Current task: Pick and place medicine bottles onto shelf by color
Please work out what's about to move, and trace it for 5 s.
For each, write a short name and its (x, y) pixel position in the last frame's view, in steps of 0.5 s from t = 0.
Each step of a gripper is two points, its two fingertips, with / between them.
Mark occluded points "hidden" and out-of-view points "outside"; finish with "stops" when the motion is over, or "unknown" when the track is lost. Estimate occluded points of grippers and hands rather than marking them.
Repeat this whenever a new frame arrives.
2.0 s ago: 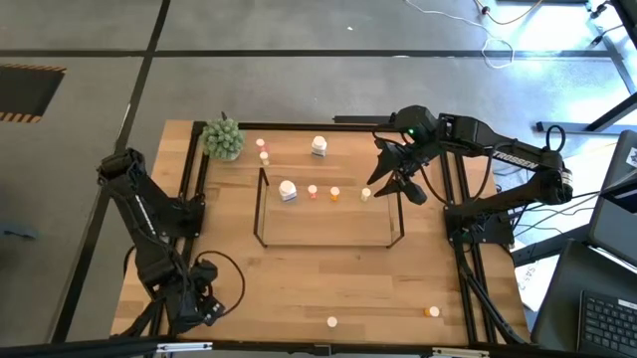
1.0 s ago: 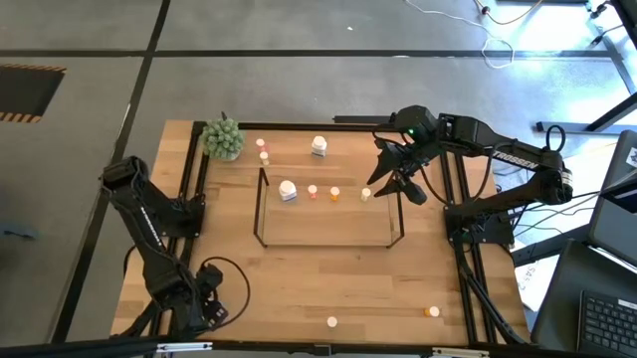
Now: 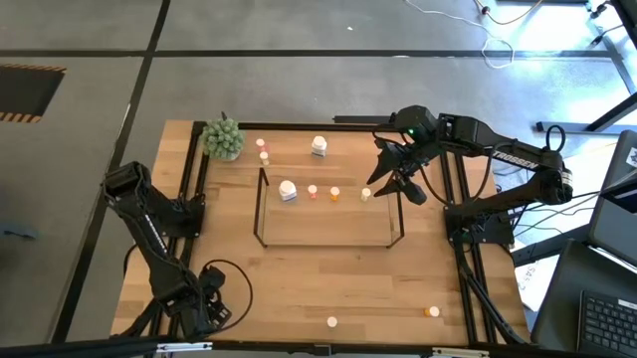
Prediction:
large white medicine bottle: hidden hidden hidden hidden hidden hidden hidden hidden (264, 200) (289, 194) (288, 206)
robot's left gripper: (202, 301)/(214, 312) (201, 302)/(213, 312) (202, 304)/(215, 314) (205, 304)/(217, 314) (203, 306)/(212, 316) (206, 307)/(214, 315) (219, 299)/(225, 307) (223, 246)/(230, 255) (258, 197)/(263, 206) (282, 191)/(285, 201) (292, 205)/(294, 215)

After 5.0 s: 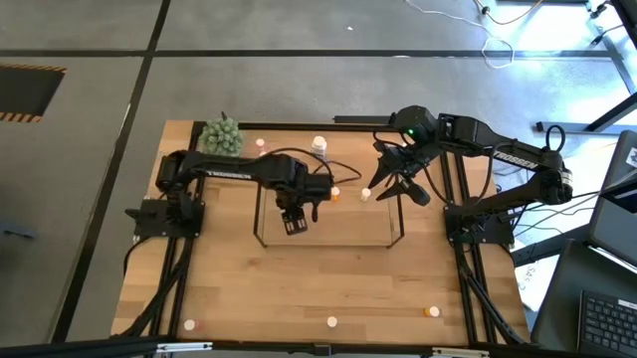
robot's left gripper: (292, 205)/(294, 215) (289, 207)/(292, 217) (288, 208)/(291, 218) (288, 208)/(291, 218) (289, 208)/(291, 218) (289, 206)/(292, 218) (288, 201)/(292, 216) (287, 198)/(292, 215) (275, 205)/(283, 223) (246, 249)/(253, 269) (208, 287)/(214, 308)

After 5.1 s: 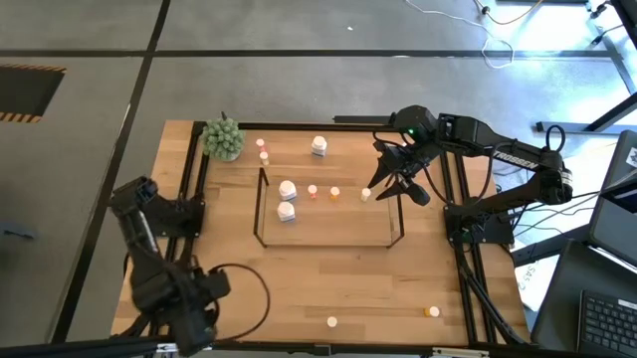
robot's left gripper: (203, 290)/(208, 312) (191, 308)/(192, 332) (194, 312)/(197, 334) (191, 318)/(194, 339) (189, 316)/(192, 336) (192, 320)/(195, 340) (189, 322)/(192, 343) (189, 321)/(192, 341) (189, 321)/(191, 341) (188, 320)/(190, 335) (189, 323)/(190, 331)

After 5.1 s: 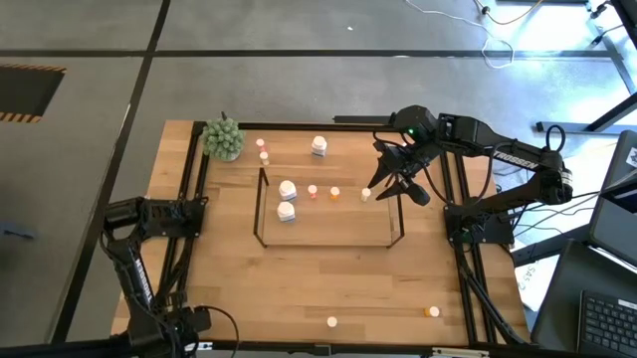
small pink medicine bottle: hidden hidden hidden hidden (279, 215) (302, 201) hidden hidden hidden hidden hidden
robot's left gripper: (190, 323)/(191, 331) (199, 317)/(201, 324) (210, 291)/(213, 298) (236, 256)/(237, 262) (279, 202)/(280, 209) (304, 196)/(304, 203) (309, 202)/(310, 208) stops
robot's right gripper: (376, 200)/(369, 188) (376, 200)/(369, 188) (376, 200)/(369, 188) (376, 200)/(369, 188) (376, 200)/(369, 188) (372, 188)/(367, 176) (374, 176)/(373, 163) stops

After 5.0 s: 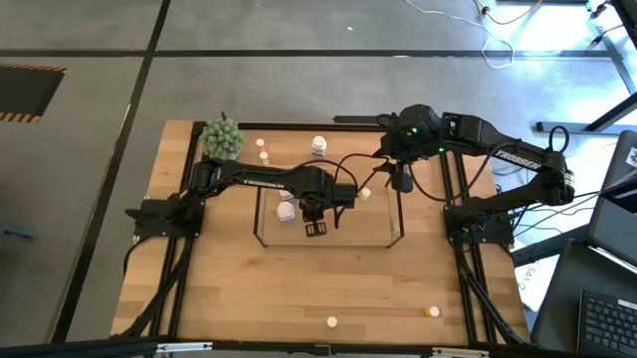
robot's left gripper: (312, 207)/(313, 212) (312, 205)/(313, 212) (312, 202)/(314, 213) (312, 204)/(314, 215) (311, 200)/(314, 212) (306, 195)/(309, 206) (298, 189)/(302, 201) (284, 174)/(290, 186) stops
robot's right gripper: (373, 171)/(373, 158) (373, 170)/(373, 157) (373, 170)/(373, 157) (373, 170)/(373, 157) (373, 170)/(373, 158) (373, 170)/(373, 157) (372, 169)/(372, 157) (372, 169)/(372, 156) (370, 174)/(370, 162) (397, 156)/(404, 148) (412, 138)/(422, 135)

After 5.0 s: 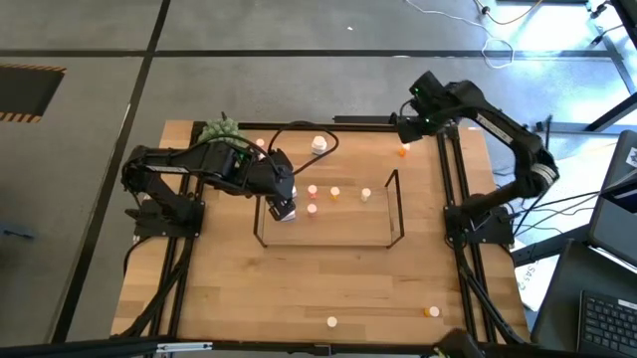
robot's right gripper: (412, 138)/(422, 135) (404, 143)/(414, 140) (402, 146)/(411, 142) (402, 147)/(412, 143) (400, 148)/(409, 144) (402, 148)/(408, 145) (402, 147)/(408, 144) (403, 148)/(408, 145) (403, 144)/(408, 141) (396, 139)/(400, 134) (375, 150)/(378, 143)

